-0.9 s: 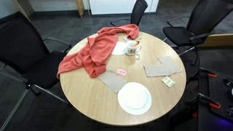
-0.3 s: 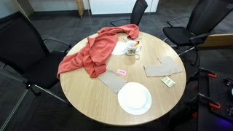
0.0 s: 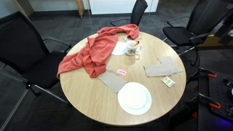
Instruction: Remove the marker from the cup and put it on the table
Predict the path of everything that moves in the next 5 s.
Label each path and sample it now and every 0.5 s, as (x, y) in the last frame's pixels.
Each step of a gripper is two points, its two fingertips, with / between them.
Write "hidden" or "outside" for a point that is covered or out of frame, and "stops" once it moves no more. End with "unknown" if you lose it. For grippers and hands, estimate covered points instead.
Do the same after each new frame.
gripper: (216, 36)/(222, 43) (189, 26)/(182, 28) (172, 26)/(161, 25) (168, 26)/(157, 25) (168, 26)/(156, 25) (160, 31)/(149, 29) (150, 36)/(139, 33) (145, 39)/(135, 36) (143, 41)/(133, 39) (143, 43)/(132, 41) (141, 44)/(133, 42)

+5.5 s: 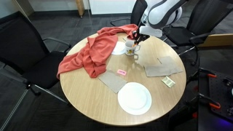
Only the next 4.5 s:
orange marker: (133, 47) (136, 41) (139, 35) (144, 30) (154, 31) (156, 32) (152, 34) (149, 39) (149, 44) (149, 44)
gripper: (137, 44)/(135, 43) (136, 41)/(135, 40) (139, 36)/(137, 35) (147, 26)/(145, 25) (158, 26)/(157, 26) (159, 30)/(157, 30) (154, 31)/(153, 31) (151, 36)/(150, 36) (152, 38)/(148, 37) (156, 34)/(145, 33)

